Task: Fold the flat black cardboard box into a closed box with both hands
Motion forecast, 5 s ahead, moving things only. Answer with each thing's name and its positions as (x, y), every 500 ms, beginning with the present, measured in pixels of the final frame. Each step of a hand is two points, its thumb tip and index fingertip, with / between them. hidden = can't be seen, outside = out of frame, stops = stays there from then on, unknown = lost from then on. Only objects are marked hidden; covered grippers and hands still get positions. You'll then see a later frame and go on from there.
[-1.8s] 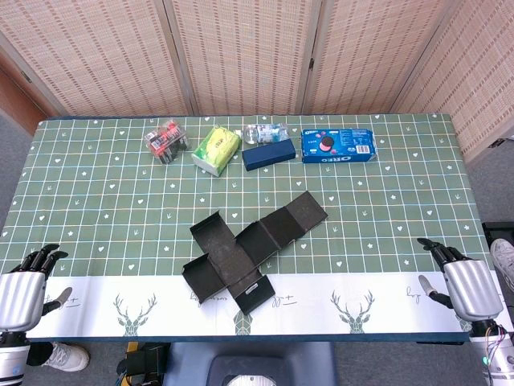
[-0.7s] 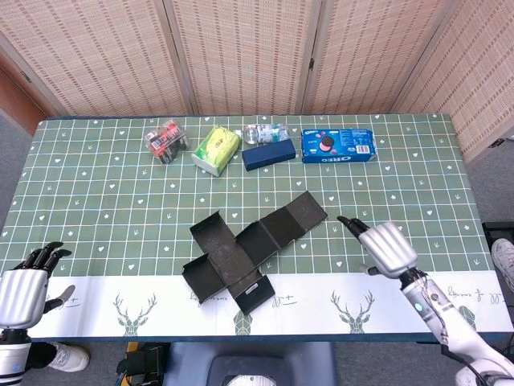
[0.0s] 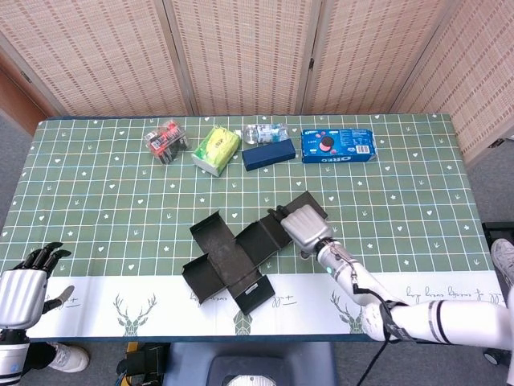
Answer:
left hand: (73, 286)/(71, 253) (78, 284)/(77, 251) (78, 288)/(77, 255) (82, 289)/(82, 256) (83, 291)/(83, 258) (82, 292)/(82, 259) (81, 293)/(81, 260) (82, 290)/(83, 258) (107, 276)/(116, 239) (142, 266)/(162, 225) (173, 270)/(197, 232)
right hand: (297, 252)/(272, 215) (285, 249)/(260, 214) (279, 249)/(255, 217) (288, 260)/(263, 226) (295, 259)/(272, 226) (295, 259)/(273, 225) (294, 258)/(273, 225) (292, 256)/(272, 224) (292, 253)/(272, 221) stops

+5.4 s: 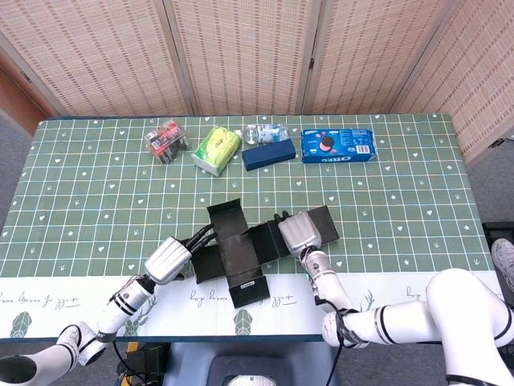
black cardboard box: (253, 248) (255, 248) (255, 248) (253, 249) (252, 249) (251, 249) (251, 250) (251, 251) (247, 252) (239, 249) (231, 244)
left hand: (193, 273)/(216, 235) (202, 272)/(215, 221) (209, 273)/(222, 217) (216, 278)/(228, 225) (219, 283)/(231, 231) (222, 285)/(235, 234) (225, 286)/(238, 236) (227, 286)/(238, 240) (226, 286)/(234, 242) (222, 283)/(228, 238) (216, 277)/(222, 232)
right hand: (295, 250)/(275, 217) (285, 250)/(267, 218) (274, 252)/(257, 220) (266, 256)/(249, 223) (262, 258)/(245, 226) (259, 259)/(243, 228) (259, 260)/(241, 229) (259, 260)/(241, 229) (257, 259)/(233, 223) (257, 262)/(226, 220) (259, 266)/(225, 222)

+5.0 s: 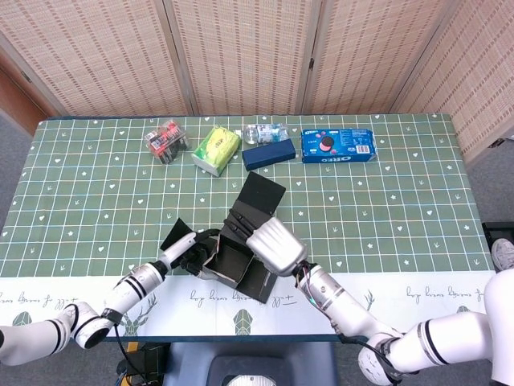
black cardboard box: (231, 244) (206, 224) (197, 216) (201, 219) (203, 223) (206, 229) (209, 238) (213, 246) stops
left hand: (216, 277)/(222, 232) (192, 260)/(189, 217) (181, 254)/(177, 212) (185, 259)/(182, 215) (189, 265)/(188, 220) (194, 275)/(194, 228) (199, 285)/(200, 237) (202, 293)/(206, 244) (201, 297)/(206, 245) stops
right hand: (259, 266)/(225, 222) (291, 269)/(264, 216) (284, 270)/(255, 222) (260, 272)/(226, 225) (242, 272)/(207, 227) (229, 273)/(195, 234) (226, 281)/(196, 249) (226, 289)/(199, 263) (225, 294)/(199, 273) (224, 297)/(203, 281) (223, 297)/(208, 283)

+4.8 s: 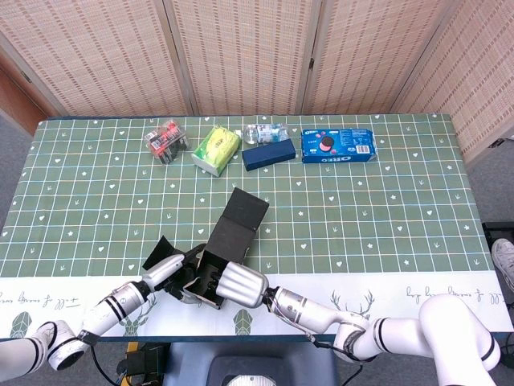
black cardboard box: (215, 251) (216, 246) (222, 237) (224, 233) (222, 233) (217, 230) (210, 225) (209, 224) (212, 218) (223, 209) (224, 209)
left hand: (201, 300)/(206, 245) (202, 295)/(206, 240) (204, 281)/(208, 229) (199, 279)/(200, 227) (187, 281)/(187, 227) (177, 278)/(174, 223) (174, 279)/(171, 224) (170, 278)/(166, 223) (162, 270)/(155, 215) (154, 252)/(139, 200) (164, 251)/(149, 188)
right hand: (222, 298)/(207, 286) (225, 294)/(208, 278) (253, 279)/(223, 244) (273, 289)/(257, 243) (257, 301)/(256, 247) (232, 292)/(241, 240) (226, 279)/(236, 228) (222, 273)/(235, 227) (222, 266)/(238, 223) (233, 263)/(253, 218) (233, 265)/(254, 218)

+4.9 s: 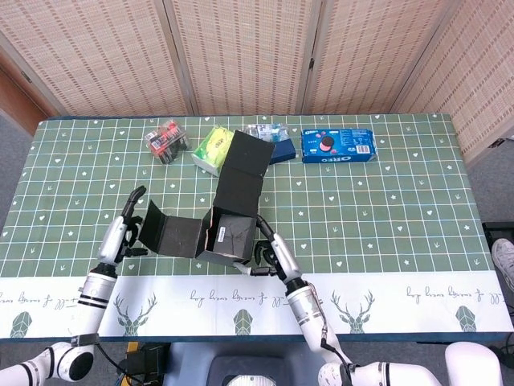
black cardboard box: (224, 208) (223, 211) (222, 216) (224, 217) (222, 220) (222, 226) (221, 233) stops
left hand: (161, 250)/(145, 188) (177, 253)/(165, 189) (186, 257)/(187, 204) (194, 260)/(208, 238) (196, 263)/(210, 244) (199, 270)/(212, 253) (199, 287)/(215, 265) (201, 296)/(218, 274) (204, 299)/(217, 275) (203, 298)/(215, 274) (201, 295)/(215, 270)
right hand: (234, 264)/(255, 217) (230, 269)/(251, 223) (228, 274)/(244, 228) (228, 276)/(244, 230) (228, 278)/(242, 232) (231, 280)/(242, 236) (234, 285)/(242, 240) (238, 291)/(243, 244) stops

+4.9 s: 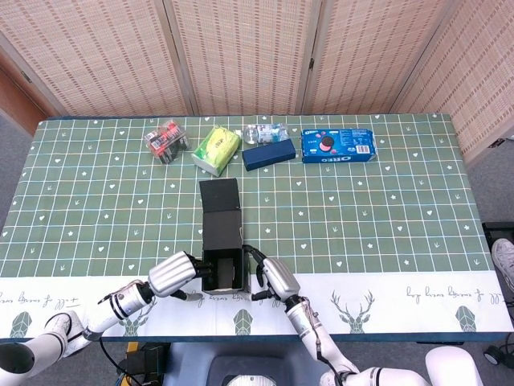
black cardboard box: (222, 237) (223, 235) (229, 236) (232, 236) (232, 236) (232, 236) (232, 236) (233, 236) (231, 232) (236, 236) (232, 245)
left hand: (202, 297)/(214, 273) (195, 290)/(216, 260) (187, 287)/(205, 247) (182, 286)/(195, 236) (183, 288)/(186, 232) (200, 291)/(202, 237) (214, 293)/(212, 240) (219, 290)/(215, 242) (215, 289)/(211, 241) (216, 296)/(214, 244) (214, 296)/(212, 244)
right hand: (239, 294)/(243, 247) (239, 293)/(245, 245) (249, 296)/(252, 243) (264, 293)/(264, 235) (284, 273)/(289, 207) (289, 273)/(296, 206) (296, 272)/(304, 206) (301, 273)/(310, 225) (294, 264)/(300, 241) (268, 253)/(275, 234) (250, 266)/(255, 233)

